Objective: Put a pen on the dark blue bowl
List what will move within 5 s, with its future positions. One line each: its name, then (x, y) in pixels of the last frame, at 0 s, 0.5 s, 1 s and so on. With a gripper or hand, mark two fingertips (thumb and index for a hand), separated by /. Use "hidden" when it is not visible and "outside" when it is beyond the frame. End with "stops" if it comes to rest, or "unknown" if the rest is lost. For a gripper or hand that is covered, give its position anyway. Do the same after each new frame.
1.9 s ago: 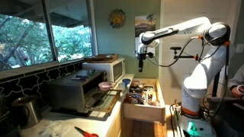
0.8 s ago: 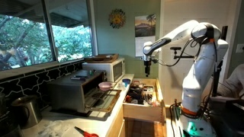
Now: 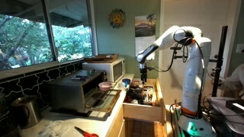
human hand: (213, 81)/(212, 84) (218, 81)/(217, 84) outside outside (209, 90)/(207, 93) (208, 81)/(206, 84) (208, 77)/(206, 80) (210, 79)/(208, 82) (212, 78)/(210, 80) (214, 72)/(212, 75) (221, 76)/(219, 79)
gripper: (146, 82)/(144, 84) (147, 84)/(146, 87) (148, 85)/(147, 88) (147, 84)/(146, 87) (147, 85)/(145, 89) (148, 87)/(146, 91) (148, 87)/(146, 90) (151, 87)/(149, 91) (151, 90)/(147, 92) (151, 90)/(146, 91) (149, 93)/(144, 94)

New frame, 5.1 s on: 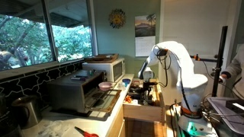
pen: (144, 97) (144, 97) (144, 97) (144, 97) (144, 97) (144, 97) (143, 97) (143, 91) (143, 82) (141, 77) (136, 76)
human hand: (222, 76)/(220, 80) (222, 77)/(220, 80) (222, 79)/(220, 82) (222, 79)/(220, 82) (222, 76)/(220, 79) (222, 73)/(220, 76) (223, 70)/(220, 74) (224, 67)/(222, 70) (228, 64)/(224, 67) (230, 62)/(226, 65) (232, 59)/(228, 63)
gripper: (149, 94)/(144, 95) (148, 96)/(146, 97) (147, 96)/(144, 97) (149, 95)/(147, 96) (147, 95)/(145, 95) (145, 97)/(143, 97) (143, 98)/(142, 98) (149, 91)/(149, 91) (146, 80)/(145, 80) (142, 77)/(141, 77) (136, 76)/(136, 76)

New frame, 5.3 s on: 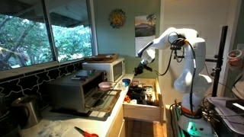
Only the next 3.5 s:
pen: (134, 76) (131, 75) (129, 74) (129, 74) (128, 76) (127, 79) (126, 80) (125, 81)
human hand: (233, 58)/(229, 62) (234, 63)/(230, 67) (230, 64)/(226, 67) (217, 70)/(214, 73) (215, 73)/(212, 76) (216, 74)/(213, 78) (220, 68)/(217, 71) (225, 60)/(222, 63)
gripper: (136, 76)/(135, 76) (134, 77)/(134, 76) (130, 75)/(130, 75) (130, 75)/(130, 74) (128, 77)/(128, 77) (127, 79)/(126, 78) (126, 80)/(125, 79) (128, 80)/(125, 78)

